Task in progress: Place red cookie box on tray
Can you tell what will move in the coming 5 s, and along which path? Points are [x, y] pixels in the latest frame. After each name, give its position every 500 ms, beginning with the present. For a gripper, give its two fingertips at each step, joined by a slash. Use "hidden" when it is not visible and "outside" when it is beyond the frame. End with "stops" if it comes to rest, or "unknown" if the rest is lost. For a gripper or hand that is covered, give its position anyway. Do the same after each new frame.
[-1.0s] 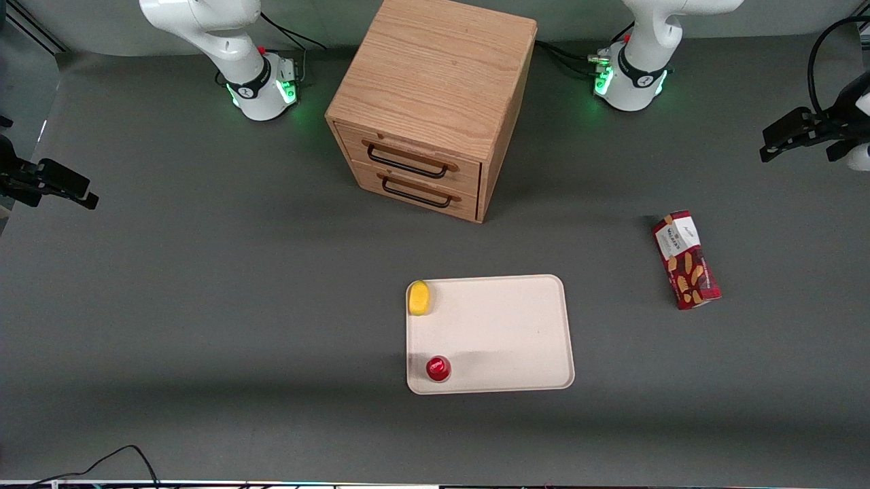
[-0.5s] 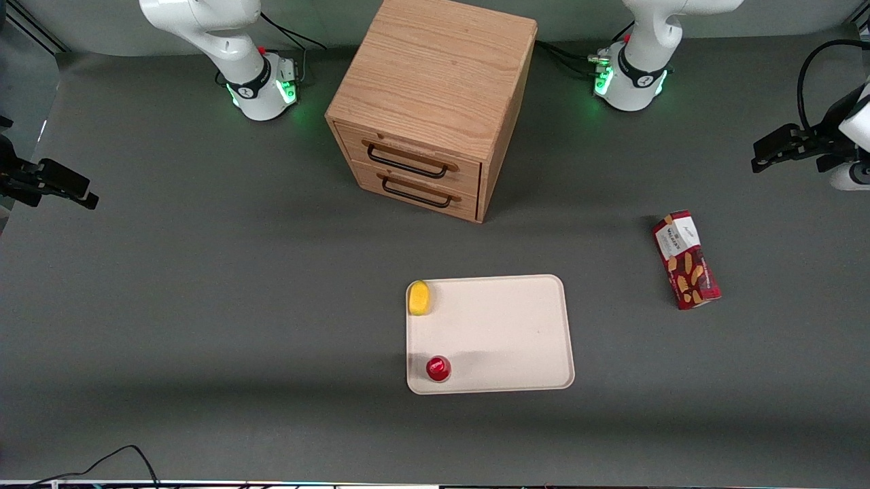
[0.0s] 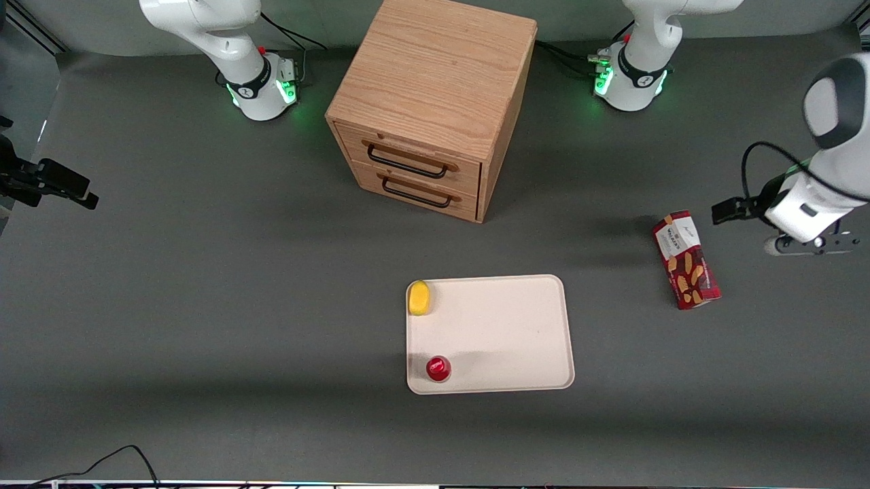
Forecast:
red cookie box: [687, 259] [687, 259] [687, 259] [688, 255] [731, 219] [683, 229] [555, 306] [550, 322] [542, 323] stops
gripper: [716, 220]/[764, 217] [687, 256]/[725, 251] [682, 264]/[704, 259] [687, 259]/[690, 259] [734, 222]/[737, 221] [675, 234]/[679, 233] [554, 311]/[557, 310] [547, 326]/[549, 325] [537, 329]/[547, 325] [536, 306]/[575, 291] [625, 265]/[677, 260]

